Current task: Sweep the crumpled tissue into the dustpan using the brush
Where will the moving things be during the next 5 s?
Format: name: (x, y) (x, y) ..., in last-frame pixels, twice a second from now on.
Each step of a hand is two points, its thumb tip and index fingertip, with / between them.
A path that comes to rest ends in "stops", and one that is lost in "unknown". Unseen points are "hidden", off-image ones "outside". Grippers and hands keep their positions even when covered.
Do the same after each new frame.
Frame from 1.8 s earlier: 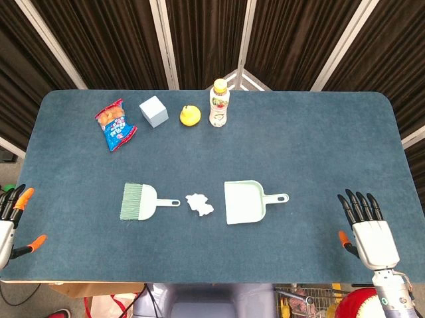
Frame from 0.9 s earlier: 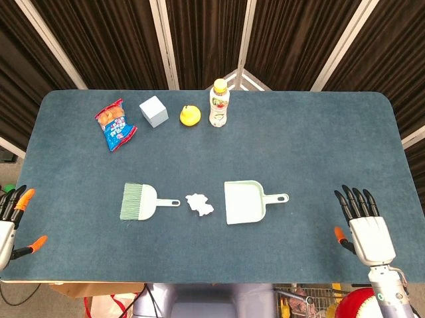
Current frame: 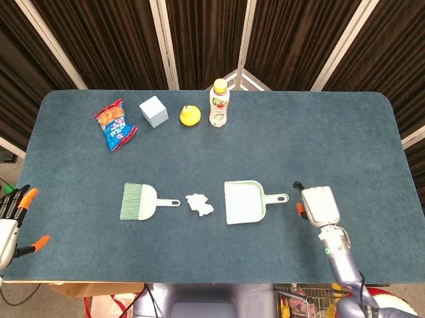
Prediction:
pale green dustpan: (249, 201) (249, 201) (249, 201) (248, 202) (252, 199) (254, 197) (259, 197) (261, 196) stops
left robot hand: (49, 236)/(37, 189) (48, 236)/(36, 189) (49, 236)/(37, 189) (51, 235)/(39, 187) (62, 220)/(45, 175) (88, 196)/(84, 170) (124, 193)/(125, 177) (143, 201)/(144, 187) (156, 207)/(158, 195) (164, 207)/(165, 197) (168, 208)/(169, 197)
right robot hand: (299, 204)/(295, 185) (287, 205)/(284, 187) (282, 207)/(280, 191) (279, 207)/(277, 193) (282, 204)/(280, 190) (285, 202)/(284, 188) (290, 201)/(288, 188) stops

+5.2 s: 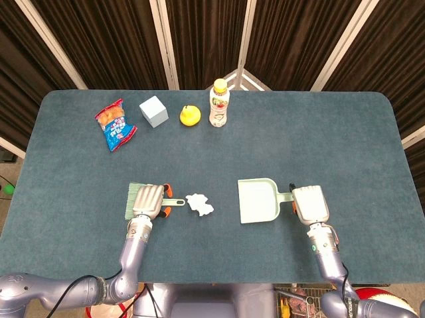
pale green hand brush: (149, 201) (150, 201) (157, 199) (175, 196) (197, 197) (218, 196) (224, 193) (209, 189) (200, 191) (211, 196) (235, 199)
pale green dustpan: (263, 200) (263, 200) (260, 201) (257, 204) (256, 202) (252, 203) (247, 204) (247, 205) (247, 208) (248, 206) (250, 205)
crumpled white tissue: (197, 201) (197, 201) (197, 201) (197, 202) (198, 202) hidden hidden (209, 198) (209, 198) hidden hidden
crumpled white tissue: (205, 209) (205, 209) (205, 209) (205, 209) (205, 209) hidden hidden (214, 217) (214, 217) (215, 217) (223, 221)
left robot hand: (169, 208)/(170, 196) (168, 206)/(169, 196) (172, 203)/(173, 194) (185, 200)/(186, 191) (207, 201)/(208, 191) (228, 199)/(229, 188) (233, 195)/(235, 184) (219, 192)/(221, 181) (211, 193)/(213, 182) (220, 199)/(222, 189) (244, 204)/(246, 195)
right robot hand: (294, 202)/(292, 189) (293, 203)/(291, 190) (290, 204)/(288, 191) (287, 206)/(285, 192) (287, 204)/(285, 191) (283, 205)/(280, 191) (278, 207)/(275, 193) (278, 209)/(275, 194) (278, 209)/(275, 195) (279, 208)/(277, 195) (281, 208)/(278, 194)

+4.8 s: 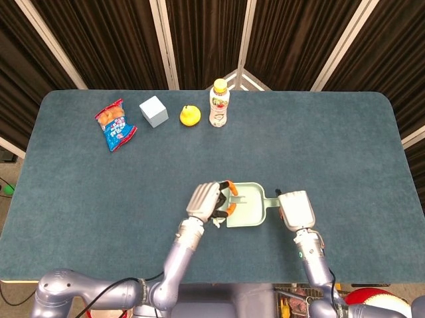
pale green hand brush: (226, 200) (248, 198) (236, 201) (222, 203) (208, 205) (205, 209) (231, 204) (235, 189) (204, 175) (176, 169) (159, 169)
pale green dustpan: (250, 204) (251, 206) (251, 208) (251, 209) (250, 210) (249, 210) (252, 209) (254, 209) (248, 214) stops
crumpled white tissue: hidden hidden hidden (250, 201) (249, 201) (249, 202) (252, 201) (253, 202) (247, 206) stops
crumpled white tissue: (218, 220) (230, 223) hidden hidden hidden hidden hidden (236, 213) (230, 217) (227, 216) (226, 216)
left robot hand: (234, 205)/(236, 195) (258, 204)/(261, 194) (244, 207)/(247, 197) (230, 210)/(232, 200) (215, 211)/(218, 201) (214, 214)/(216, 204) (239, 209)/(242, 199) (241, 196)/(244, 185) (209, 182)/(212, 172) (182, 175)/(184, 164) (164, 178)/(168, 167)
right robot hand: (281, 207)/(278, 194) (282, 208)/(278, 194) (282, 209)/(278, 195) (281, 211)/(278, 197) (280, 212)/(277, 198) (279, 212)/(276, 198) (283, 211)/(280, 198) (285, 211)/(282, 197) (279, 217)/(276, 202) (277, 218)/(269, 193) (285, 218)/(276, 189)

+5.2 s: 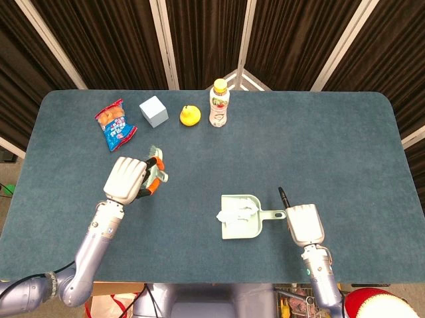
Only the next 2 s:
pale green hand brush: (153, 170) (134, 185) (135, 215) stops
left robot hand: (158, 180)/(162, 169) (132, 195)/(138, 172) (132, 189)/(134, 148) (105, 203)/(100, 155) (69, 227)/(66, 181)
right robot hand: (289, 218)/(280, 188) (292, 218)/(284, 187) (296, 213)/(289, 182) (311, 216)/(305, 183) (336, 229)/(331, 194)

